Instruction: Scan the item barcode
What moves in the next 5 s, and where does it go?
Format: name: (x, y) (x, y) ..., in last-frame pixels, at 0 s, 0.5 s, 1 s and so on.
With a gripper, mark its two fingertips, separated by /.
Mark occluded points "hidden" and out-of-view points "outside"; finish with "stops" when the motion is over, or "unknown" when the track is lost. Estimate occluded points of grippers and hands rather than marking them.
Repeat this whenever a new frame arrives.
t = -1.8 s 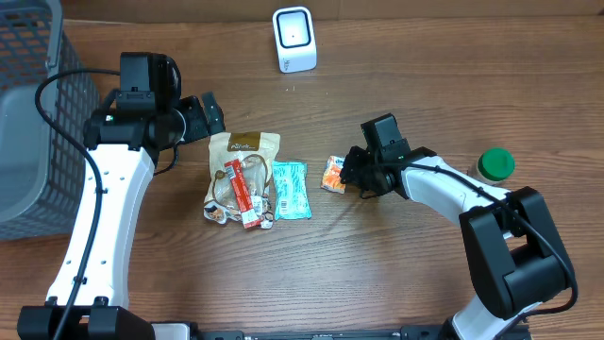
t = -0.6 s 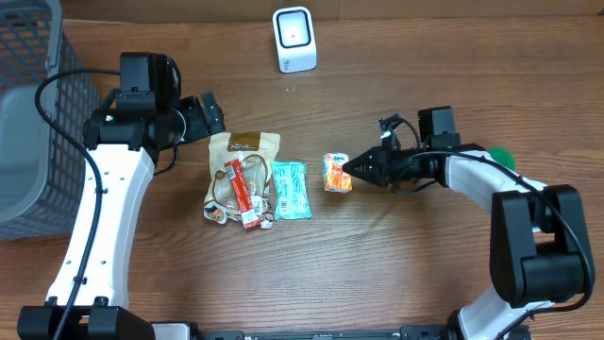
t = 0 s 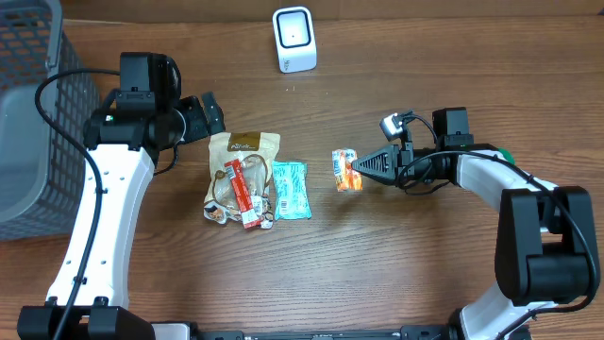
small orange packet: (346, 170) (352, 171) (357, 177) (358, 180) (360, 155) (362, 110) (331, 48) hidden hidden (299, 20) (305, 34)
robot's right gripper: (354, 169)/(354, 169) (359, 168)/(359, 168) (365, 171)/(365, 171) (365, 172)/(365, 172) (386, 183)/(386, 183) (391, 132)/(391, 132) (345, 50)/(345, 50) (338, 2)/(338, 2) (322, 15)/(323, 15) (308, 26)/(308, 26) (307, 37)/(307, 37)

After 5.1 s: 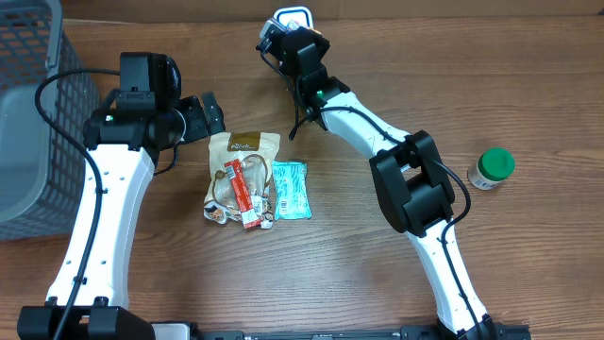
small orange packet: (306, 37) (312, 30) hidden (430, 171) (443, 172) (451, 175) (451, 175) (451, 175) (451, 175) (451, 175) hidden
teal wipes packet: (292, 190) (292, 190) (292, 190) (292, 190) (292, 190) (292, 190) (292, 190) (292, 190) (308, 189) (329, 189) (329, 189)
robot's right gripper: (307, 37)/(307, 37) (316, 30)/(316, 30) (387, 79)/(387, 79) (441, 161)/(441, 161) (446, 163)/(465, 163) (406, 154)/(426, 158) (331, 159)/(349, 161) (275, 166)/(286, 163) (314, 182)/(319, 181) (336, 173)/(339, 174) (324, 193)/(324, 193)

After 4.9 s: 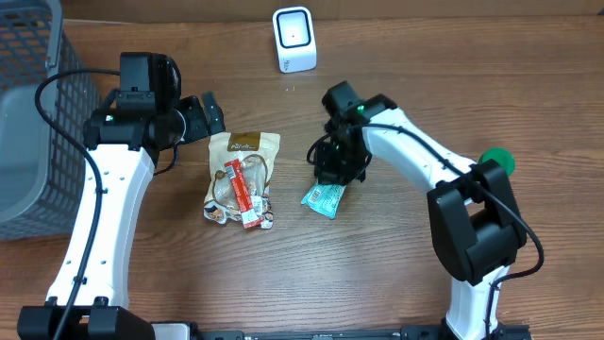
teal wipes packet: (329, 189) (326, 189) (326, 188) (326, 188) (328, 191) (328, 191) (328, 191) (323, 188) (318, 186) stops
robot's right gripper: (327, 188)/(327, 188) (314, 199)/(314, 199) (314, 194)/(314, 194) (345, 196)/(345, 196) (351, 208)/(351, 208) (361, 170)/(361, 170) (364, 211)/(364, 211) (328, 213)/(328, 213) (348, 167)/(365, 169) (344, 180)/(359, 180) (338, 188)/(352, 189)

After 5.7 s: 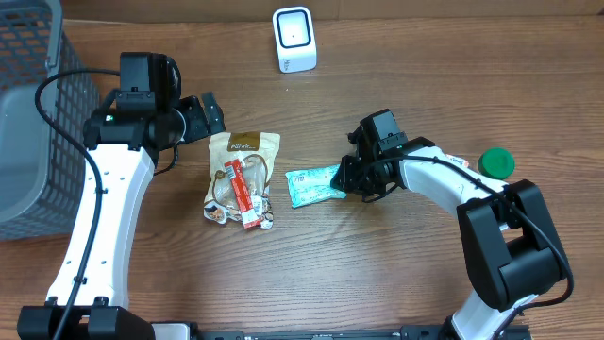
teal wipes packet: (316, 185) (323, 176) (332, 163) (337, 163) (360, 155) (375, 85) (336, 46) (307, 21) (304, 28) (301, 40) (303, 39)
robot's right gripper: (339, 189)/(346, 190) (341, 189)/(342, 189) (359, 165)/(359, 165) (365, 162)/(365, 162) (388, 160)/(388, 160) (403, 89)/(403, 89) (350, 63)/(350, 63) (322, 18)/(322, 18) (317, 38)/(317, 38) (300, 59)/(300, 59) (300, 56)/(301, 56)

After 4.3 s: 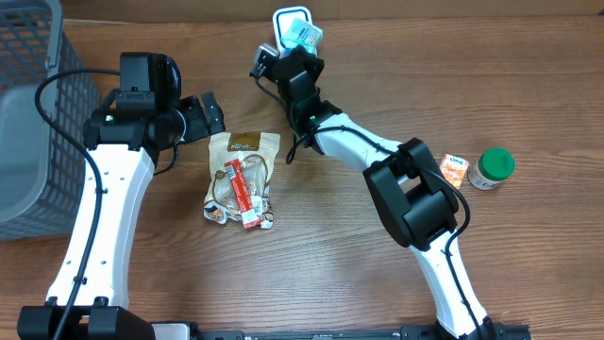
small orange packet: (451, 175) (451, 175) (451, 175) (451, 175) (451, 175) (451, 175) (451, 175) hidden hidden (468, 171) (468, 171)
teal wipes packet: (300, 40) (302, 39) (304, 39) (339, 105) (371, 182) (374, 181) (378, 182) (399, 187) (431, 189) stops
jar with green lid: (492, 169) (492, 169) (492, 169) (492, 169) (492, 169) (492, 169) (492, 169) (492, 169) (505, 166) stops
robot's right gripper: (305, 55)/(305, 55) (298, 59)/(298, 59) (314, 46)/(314, 46) (355, 131)/(355, 131) (387, 170)/(418, 161) (343, 143)/(364, 146) (342, 177)/(362, 181) (364, 184)/(384, 190) (397, 192)/(420, 198) (312, 172)/(331, 173) (257, 214)/(273, 208)

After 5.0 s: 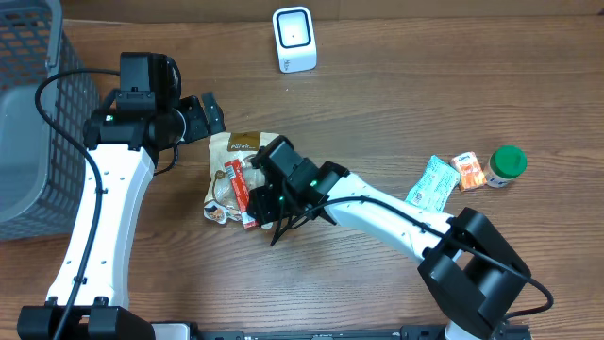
red stick sachet: (242, 193) (242, 193) (243, 193) (247, 192) (259, 191) (300, 170) (309, 183) (316, 118) (323, 53) (324, 3) (309, 16)
robot's right gripper: (257, 214)/(273, 208) (252, 212)/(267, 206) (255, 217)/(264, 214) (265, 211)/(265, 211) (278, 213)/(278, 213) (318, 195)/(318, 195) (332, 208)/(332, 208) (333, 199)/(333, 199) (351, 97)/(351, 97) (354, 40)/(354, 40) (341, 43)/(341, 43)

